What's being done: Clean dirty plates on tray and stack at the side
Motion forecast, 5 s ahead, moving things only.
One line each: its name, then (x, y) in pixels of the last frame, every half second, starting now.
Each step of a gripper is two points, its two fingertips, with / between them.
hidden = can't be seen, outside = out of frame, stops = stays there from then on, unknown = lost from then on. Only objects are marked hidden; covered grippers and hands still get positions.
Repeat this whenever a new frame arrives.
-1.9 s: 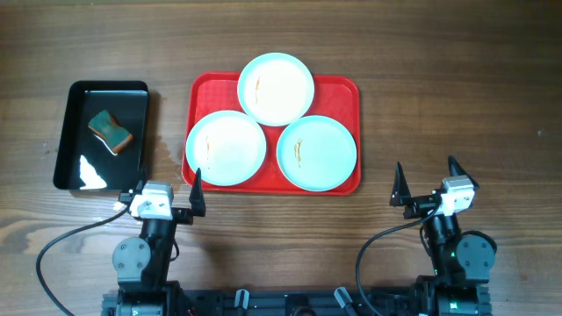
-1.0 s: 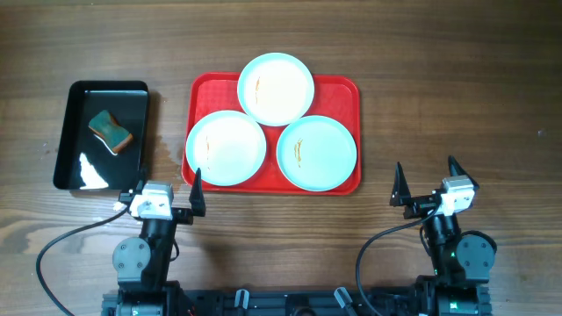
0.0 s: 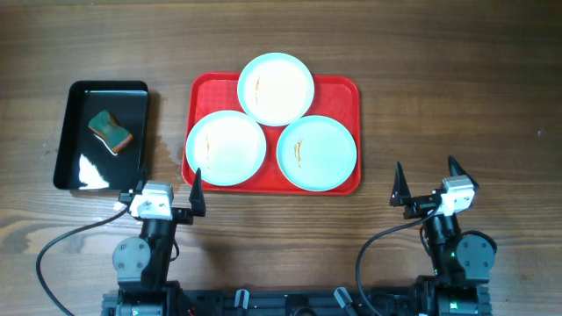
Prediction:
robot's left gripper: (147, 167)/(195, 171) (147, 167)/(195, 171) (147, 167)/(195, 171) (147, 167)/(195, 171) (147, 167)/(195, 171) (147, 167)/(195, 171) (147, 166)/(195, 171) (213, 178)/(242, 222) (116, 118)/(162, 99) (77, 141)/(108, 110) (100, 139)/(120, 117)

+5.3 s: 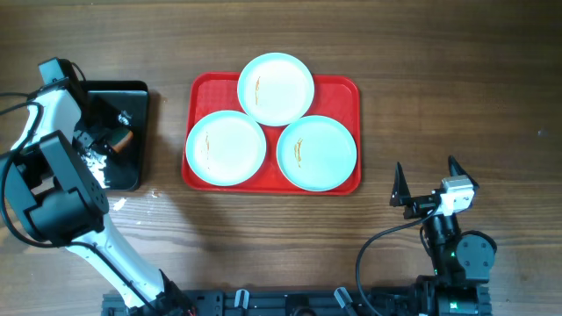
green and orange sponge: (112, 132) (109, 127) (108, 125) (109, 132) (111, 144) (112, 143) (104, 133) (83, 104) (96, 95) (77, 85) (73, 93)
robot's left gripper: (109, 130)/(113, 125) (81, 127)/(107, 99) (97, 140)/(119, 115) (117, 130)/(118, 130) (107, 165)/(135, 137) (107, 144)/(122, 129) (101, 125)/(101, 125) (65, 85)/(65, 85) (75, 66)/(75, 65) (72, 66)/(72, 66) (95, 107)/(95, 107)

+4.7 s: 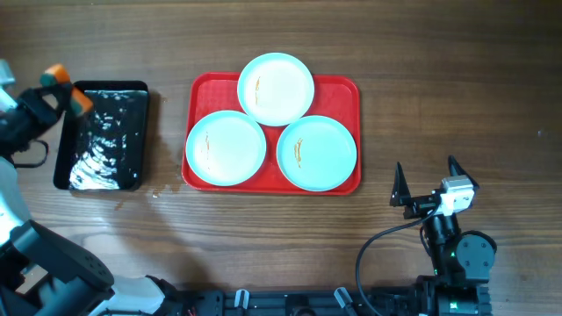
green and orange sponge: (68, 90) (76, 95) (104, 128) (94, 115) (103, 120) (93, 109) (84, 97) (46, 67) (55, 66) (92, 98) (92, 100)
robot's left gripper: (70, 88)/(70, 88) (74, 79)/(74, 79) (107, 124)/(107, 124) (95, 111)/(95, 111) (101, 113)/(101, 113) (88, 97)/(88, 97) (67, 71)/(67, 71) (51, 67)/(51, 67) (44, 52)/(44, 52) (75, 66)/(75, 66) (74, 87)/(74, 87)

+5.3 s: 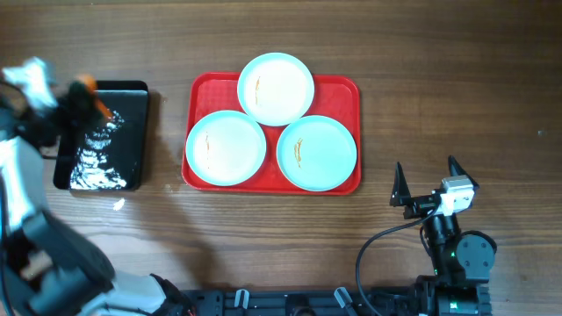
green and orange sponge: (92, 101) (78, 94) (95, 127) (80, 74) (160, 107) (199, 138) (199, 142) (199, 142) (199, 142) (219, 147) (213, 146)
robot's left gripper: (95, 99)/(95, 99) (89, 101)/(89, 101) (93, 120)/(93, 120) (85, 77)/(85, 77) (197, 109)/(197, 109) (202, 139)/(203, 139) (204, 140)/(204, 140) (203, 140)/(204, 140) (203, 140)/(203, 140) (223, 144)/(223, 144) (216, 144)/(216, 144)
robot's right gripper: (399, 164)/(448, 157) (399, 164)/(448, 157) (399, 164)/(448, 157) (399, 164)/(448, 157) (381, 172)/(425, 153) (380, 133)/(404, 111) (265, 82)/(276, 82) (263, 132)/(274, 132) (263, 141)/(263, 141) stops

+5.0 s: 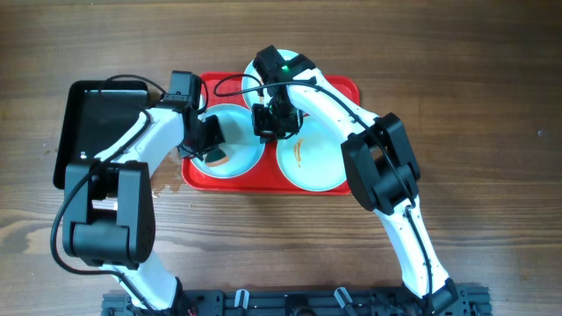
green and orange sponge: (213, 146) (234, 123) (222, 132) (220, 155) (222, 146) (226, 146) (229, 148) (224, 143) (217, 136) stops
robot's left gripper: (216, 144)/(216, 144) (240, 117)/(240, 117) (221, 126)/(222, 126) (223, 154)/(223, 154) (235, 141)/(235, 141) (203, 143)/(203, 143) (219, 148)/(238, 143) (235, 144)/(238, 144) (215, 131)/(216, 131) (211, 127)/(211, 127) (223, 148)/(223, 148)

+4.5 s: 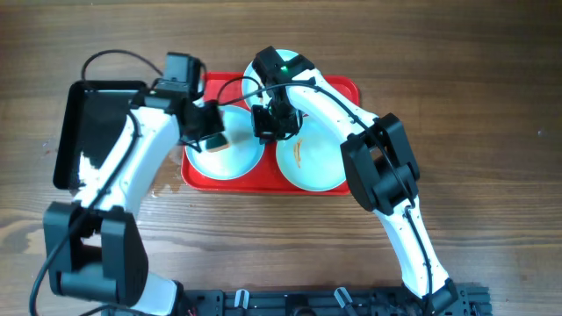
green and orange sponge: (213, 131) (215, 133) (216, 135) (218, 137) (214, 145) (211, 152) (171, 143) (118, 128) stops
light blue plate: (225, 142) (225, 142) (225, 143) (225, 143) (225, 144) (225, 145) (222, 141) (213, 127) (216, 101) (235, 100) (214, 107)
robot's left gripper: (211, 127)/(211, 127) (223, 148)/(223, 148) (205, 130)/(205, 130) (214, 136)/(214, 136) (229, 143)/(229, 143) (231, 146)/(231, 146) (182, 134)/(182, 134) (105, 127)/(105, 127) stops
robot's right gripper: (263, 143)/(263, 143) (264, 143)/(264, 143) (263, 143)/(263, 143) (263, 143)/(263, 143) (262, 144)/(262, 144) (262, 144)/(262, 144) (262, 144)/(262, 144) (248, 118)/(249, 118) (267, 96)/(268, 96) (262, 86)/(263, 86) (249, 89)/(250, 89)

